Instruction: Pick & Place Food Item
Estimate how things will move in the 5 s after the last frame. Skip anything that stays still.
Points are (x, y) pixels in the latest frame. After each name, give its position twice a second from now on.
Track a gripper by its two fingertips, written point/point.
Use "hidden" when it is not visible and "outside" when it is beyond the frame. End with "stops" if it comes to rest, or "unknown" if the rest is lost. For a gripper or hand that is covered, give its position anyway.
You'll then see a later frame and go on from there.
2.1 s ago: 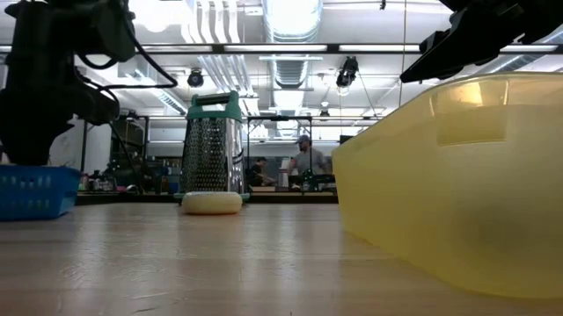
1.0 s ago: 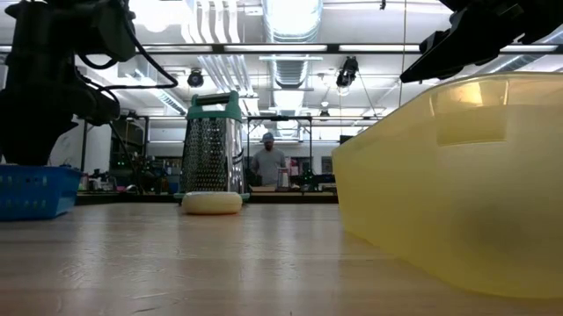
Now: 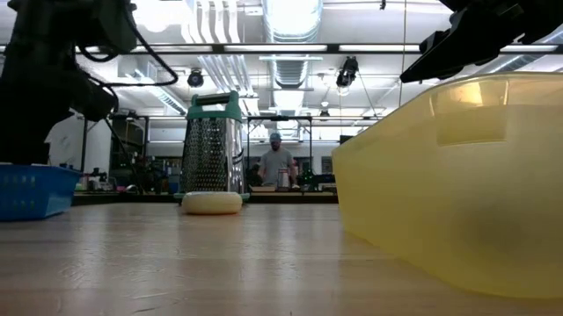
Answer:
robot's left gripper: (12, 172)/(24, 170) (42, 139)/(55, 134) (68, 120)/(81, 112) (111, 121)/(124, 112) (157, 118)/(167, 106) (186, 130)/(195, 121) (213, 149)/(223, 143) (221, 168)/(232, 165) (220, 186)/(231, 185) (218, 196)/(230, 197) (210, 204)/(223, 205)

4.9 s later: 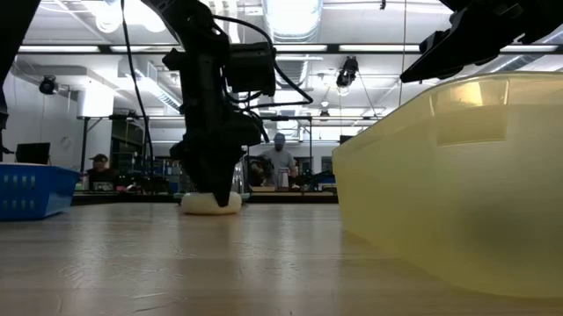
round beige bun: (211, 203) (211, 203) (211, 203) (211, 200) (208, 187) (189, 163) (152, 140) (115, 116) (85, 113) (58, 119) (33, 131)
robot's left gripper: (210, 204)/(223, 205) (212, 204)/(224, 205) (218, 204)/(224, 204) (219, 204)/(223, 204) (214, 188)/(218, 188) (205, 158)/(209, 157) (172, 128)/(176, 125) (126, 119)/(129, 118) (100, 111)/(103, 112) (70, 117)/(74, 117) (27, 138)/(33, 137)

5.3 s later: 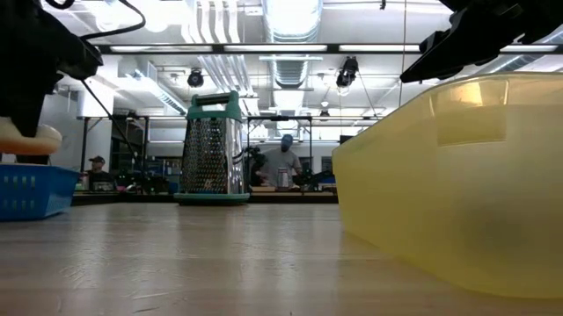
round beige bun: (18, 138) (15, 149) stops
robot's left gripper: (28, 138)/(33, 137) (21, 156)/(26, 155) (20, 157)/(25, 157) (19, 158)/(30, 156) (17, 158)/(33, 156) (22, 146)/(37, 141) (46, 120)/(61, 113) (118, 86)/(129, 76) (209, 13)/outside (212, 8)/outside (192, 28)/(198, 21)

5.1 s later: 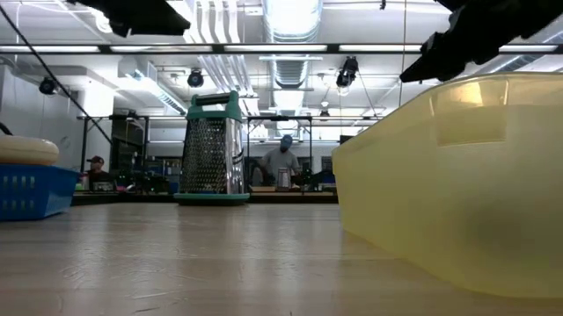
robot's left gripper: (185, 31)/(190, 24) (173, 33)/(176, 25) (173, 34)/(177, 27) (176, 30)/(176, 24) (171, 18)/(171, 18) (155, 22)/(155, 22) (146, 32)/(146, 32) (136, 40)/(136, 40) (139, 62)/(139, 62) (141, 87)/(141, 87) (141, 90)/(141, 90)
robot's right gripper: (411, 73)/(402, 79) (395, 41)/(390, 54) (389, 25)/(384, 40) (386, 24)/(381, 38) (386, 26)/(382, 40) (384, 29)/(383, 31) (405, 6)/(405, 6) (431, 32)/(431, 32) (450, 42)/(450, 42) (450, 49)/(450, 49) (450, 60)/(450, 60)

